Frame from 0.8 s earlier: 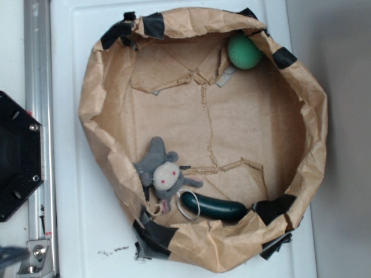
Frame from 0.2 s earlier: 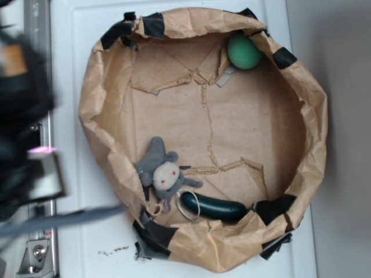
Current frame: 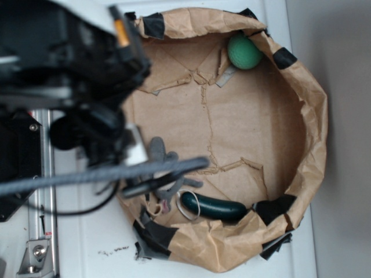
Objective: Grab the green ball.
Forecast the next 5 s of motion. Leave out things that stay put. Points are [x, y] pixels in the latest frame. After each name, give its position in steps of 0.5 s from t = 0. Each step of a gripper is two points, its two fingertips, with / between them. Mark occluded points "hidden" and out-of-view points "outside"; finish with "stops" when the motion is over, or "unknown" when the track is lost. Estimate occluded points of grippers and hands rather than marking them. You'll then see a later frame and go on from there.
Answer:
green dimpled ball: [245, 51] [245, 51] [245, 51] hidden hidden [253, 63] [254, 63] [254, 63] [254, 64] hidden [256, 64]
robot's right gripper: [99, 72]/[117, 152] [196, 70]/[225, 125] [226, 76]/[251, 124] [245, 60]/[267, 105] [253, 64]/[267, 93] [234, 88]/[241, 103] [211, 90]/[229, 114] [207, 55]/[236, 100] [208, 54]/[237, 100] [208, 27]/[241, 65] [215, 15]/[247, 55]

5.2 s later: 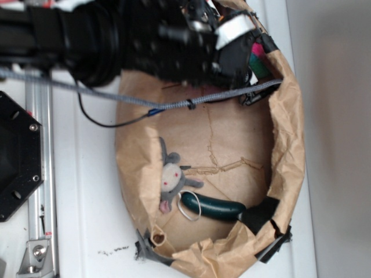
green dimpled ball: [256, 64] [256, 64] hidden hidden [264, 79] [262, 76] [264, 78] [260, 79] [252, 81] [244, 83] [236, 85]
robot's right gripper: [220, 14]/[248, 59] [223, 24]/[248, 70] [248, 45]/[270, 90] [260, 50]/[276, 82] [224, 78]/[232, 101] [183, 94]/[187, 113] [215, 70]/[229, 110] [239, 49]/[260, 97] [252, 44]/[270, 91] [258, 54]/[271, 82] [224, 69]/[232, 94]

